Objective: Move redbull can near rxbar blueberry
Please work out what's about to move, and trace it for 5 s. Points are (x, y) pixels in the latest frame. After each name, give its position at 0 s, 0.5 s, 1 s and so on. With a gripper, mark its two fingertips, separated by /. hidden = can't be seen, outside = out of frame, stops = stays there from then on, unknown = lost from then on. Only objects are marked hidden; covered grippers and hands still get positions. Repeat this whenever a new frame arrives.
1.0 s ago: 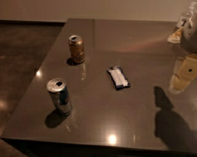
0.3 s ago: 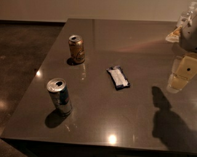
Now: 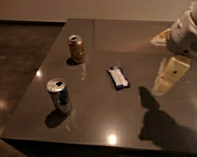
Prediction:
blue and silver Red Bull can: (60, 98) (60, 98) (60, 98) (60, 98) (60, 98) (60, 98) (60, 98) (62, 94) (65, 90) (76, 80) (91, 71)
robot gripper: (156, 93)/(151, 41) (129, 100)/(126, 48) (99, 110)/(101, 55) (76, 117)/(82, 62) (62, 118)/(71, 64) (56, 116)/(65, 67) (51, 113)/(59, 69) (51, 101)/(56, 76) (55, 94)/(60, 73) (66, 83)/(72, 63) (82, 72)/(88, 55)

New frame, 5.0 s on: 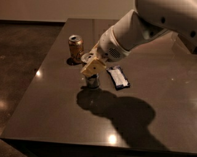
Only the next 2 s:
blue and silver Red Bull can: (91, 71) (97, 69) (101, 68) (103, 68) (105, 67)
robot gripper: (82, 72)/(88, 55) (89, 69)/(96, 52) (93, 67)/(100, 52) (96, 67)/(103, 52) (98, 67)/(105, 52)

